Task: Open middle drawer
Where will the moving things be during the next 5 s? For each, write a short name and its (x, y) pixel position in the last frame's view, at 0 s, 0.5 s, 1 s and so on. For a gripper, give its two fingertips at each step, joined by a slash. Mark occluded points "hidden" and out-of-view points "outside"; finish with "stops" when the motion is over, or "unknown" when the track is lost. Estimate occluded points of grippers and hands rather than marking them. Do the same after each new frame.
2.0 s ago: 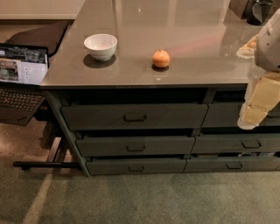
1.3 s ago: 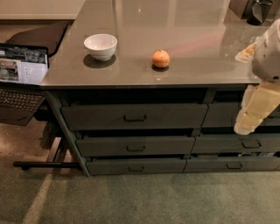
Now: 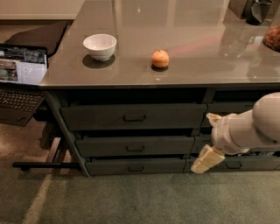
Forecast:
robot gripper: (195, 171)/(207, 115) (179, 170)/(196, 121) (166, 169)/(183, 126) (163, 171)/(180, 130) (168, 174)/(184, 134) (169, 176)/(186, 139) (163, 175)/(182, 142) (153, 170)/(176, 144) (146, 164)/(171, 142) (142, 158)/(167, 138) (140, 155)/(164, 135)

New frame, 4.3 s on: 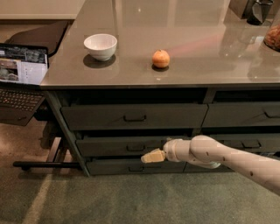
dark gray drawer with metal handle: (135, 146) (135, 146) (135, 146) (135, 146) (135, 146) (135, 146) (135, 147) (135, 148) (135, 150) (135, 152) (135, 155)
robot gripper: (143, 160)/(168, 139) (141, 156)/(165, 136) (139, 152)/(163, 133) (138, 150)/(161, 132) (138, 151)/(161, 132) (138, 151)/(162, 132) (140, 152)/(163, 133) (142, 154)/(164, 135) (143, 156)/(165, 138) (145, 159)/(167, 141) (147, 163)/(168, 145)

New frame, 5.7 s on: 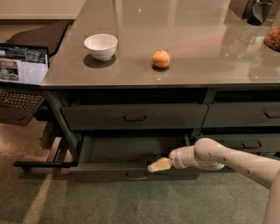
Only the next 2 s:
dark gray drawer with metal handle: (135, 159) (135, 164) (135, 169) (136, 172) (136, 172)
robot gripper: (149, 169)/(171, 151) (155, 178)/(174, 159) (161, 187)/(178, 168) (163, 190)/(181, 171) (162, 189)/(180, 170)

